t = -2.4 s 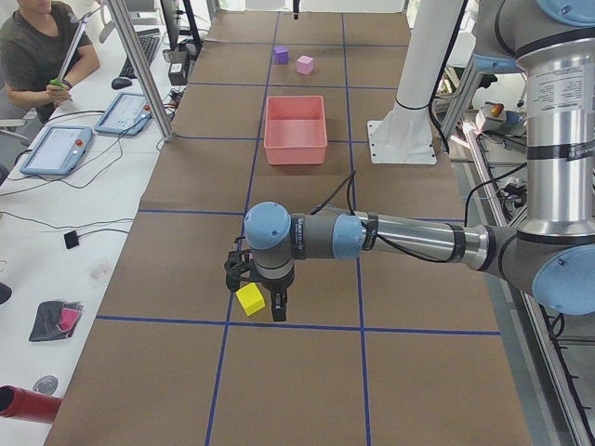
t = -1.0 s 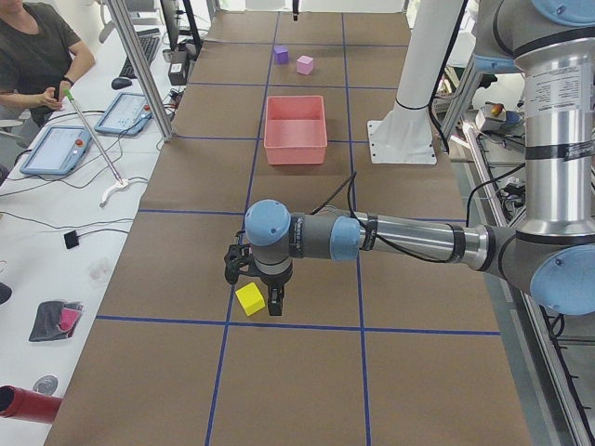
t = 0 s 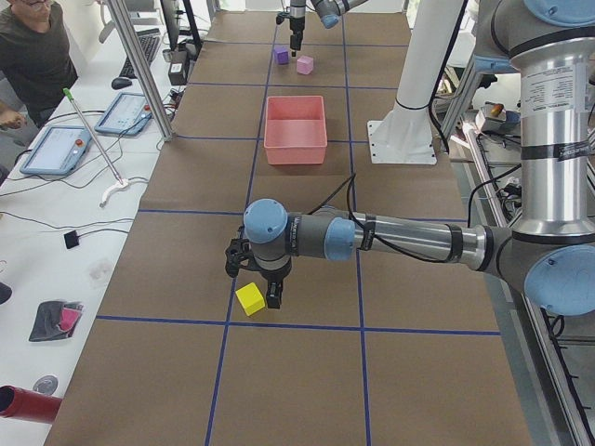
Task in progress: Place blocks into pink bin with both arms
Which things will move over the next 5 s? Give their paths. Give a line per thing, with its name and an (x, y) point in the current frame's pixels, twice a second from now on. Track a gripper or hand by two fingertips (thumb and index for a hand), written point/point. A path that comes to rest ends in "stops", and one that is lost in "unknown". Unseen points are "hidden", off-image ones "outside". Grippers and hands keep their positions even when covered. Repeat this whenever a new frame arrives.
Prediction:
orange block: hidden hidden hidden (271, 233) (271, 233) (271, 233) (271, 233) (271, 233) (271, 233) (272, 210) (273, 183)
pink block: (305, 65) (305, 65) (304, 66) (298, 67) (291, 73) (296, 89) (302, 104) (306, 113) (311, 121) hidden hidden
hand on the left: (21, 116)/(24, 122) (25, 112)/(27, 118) (28, 107)/(30, 115) (35, 101)/(37, 108) (44, 95)/(47, 101) (52, 95)/(55, 101) (59, 96)/(61, 102) stops
hand on the right: outside outside outside (72, 69)/(79, 72) (69, 75)/(74, 80) (66, 81)/(71, 86) (64, 86)/(69, 91) stops
robot's left gripper: (277, 302)/(281, 271) (277, 303)/(281, 271) (275, 294)/(278, 263) (268, 268)/(272, 242) (266, 240)/(269, 217) (262, 230)/(273, 210) (261, 231)/(275, 213) (261, 235)/(275, 216) (262, 240)/(276, 222) (265, 240)/(279, 222) (272, 222)/(278, 209)
robot's right gripper: (294, 57)/(298, 51) (301, 63)/(305, 56) (303, 67)/(308, 60) (299, 68)/(302, 64) (279, 67)/(284, 63) (281, 81)/(287, 77) (300, 105)/(306, 100) (304, 113)/(309, 107) (301, 111)/(308, 103) (282, 76)/(291, 70) (280, 52)/(285, 44)

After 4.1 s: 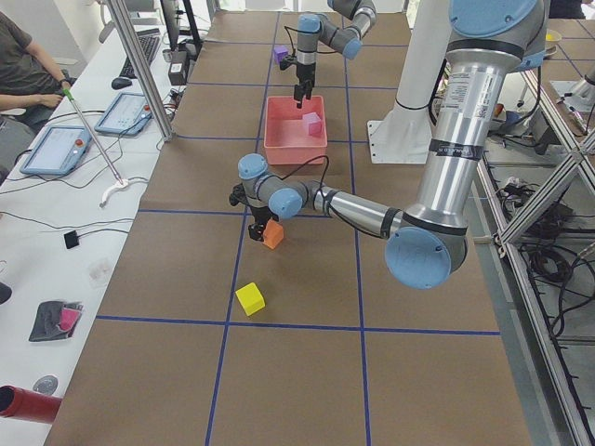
orange block: (271, 233) (272, 206) (273, 179) (274, 153) (278, 134) (282, 120) (288, 127) (293, 133) (297, 137) hidden hidden
purple block: (281, 55) (281, 55) (281, 55) (281, 55) hidden hidden hidden hidden (273, 63) (274, 77) (280, 93)
robot's left gripper: (262, 240)/(276, 222) (266, 240)/(279, 222) (273, 216)/(279, 202) (273, 152)/(275, 139) (277, 122)/(276, 111) (284, 124)/(284, 113) (293, 129)/(293, 120) (297, 138)/(297, 128) (295, 141)/(294, 124) (284, 174)/(288, 154) (259, 229)/(270, 207)
robot's right gripper: (299, 109)/(307, 101) (280, 72)/(289, 65) (280, 51)/(285, 42) (283, 46)/(282, 35) (284, 49)/(281, 39) (283, 55)/(280, 46) (284, 57)/(280, 49) (282, 58)/(280, 53) (271, 63)/(271, 59) (272, 86)/(275, 82) (283, 105)/(286, 100)

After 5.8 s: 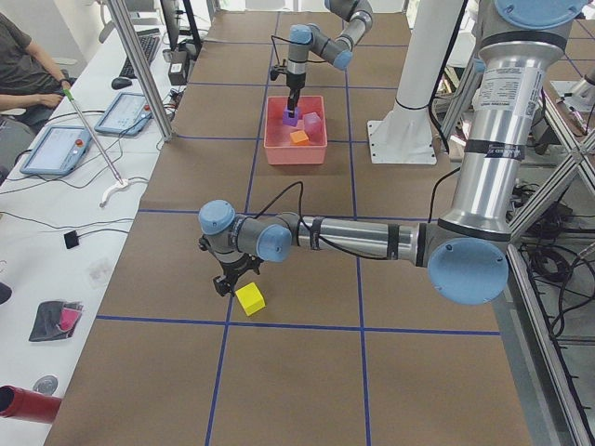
yellow block: (250, 298) (250, 298) (250, 298) (250, 298) (250, 298) (251, 298) (254, 292) (263, 235) (272, 178) (283, 137) (297, 136)
robot's left gripper: (234, 292)/(257, 272) (233, 307)/(256, 287) (232, 305)/(254, 284) (232, 305)/(254, 285) (236, 304)/(257, 284) (240, 305)/(260, 286) (243, 305)/(260, 288) (242, 273)/(253, 259) (259, 191)/(264, 177) (283, 137)/(284, 124) (299, 138)/(299, 126)
robot's right gripper: (291, 118)/(294, 112) (291, 118)/(295, 110) (285, 110)/(289, 102) (279, 98)/(284, 90) (276, 91)/(282, 84) (276, 84)/(281, 77) (276, 69)/(280, 62) (276, 57)/(278, 49) (279, 49)/(280, 40) stops

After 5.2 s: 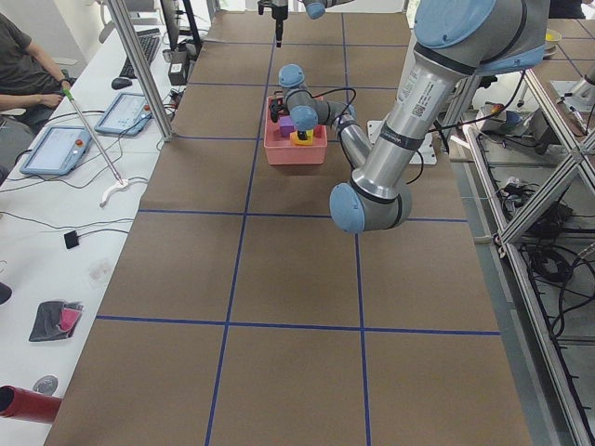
yellow block: (302, 136) (309, 138) (311, 141) (313, 145) stops
robot's left gripper: (304, 140)/(304, 128) (308, 146)/(308, 135) (310, 143)/(310, 124) (308, 127)/(308, 106) (282, 161)/(286, 141) (264, 234)/(275, 210) (251, 293)/(264, 264) (251, 301)/(260, 270) (253, 314)/(261, 283) stops
robot's right gripper: (279, 48)/(279, 40) (279, 48)/(279, 40) (279, 48)/(279, 40) (278, 47)/(279, 39) (274, 34)/(274, 27) (278, 22)/(278, 15) (279, 18)/(279, 12) (279, 19)/(279, 11) (281, 23)/(280, 14) stops

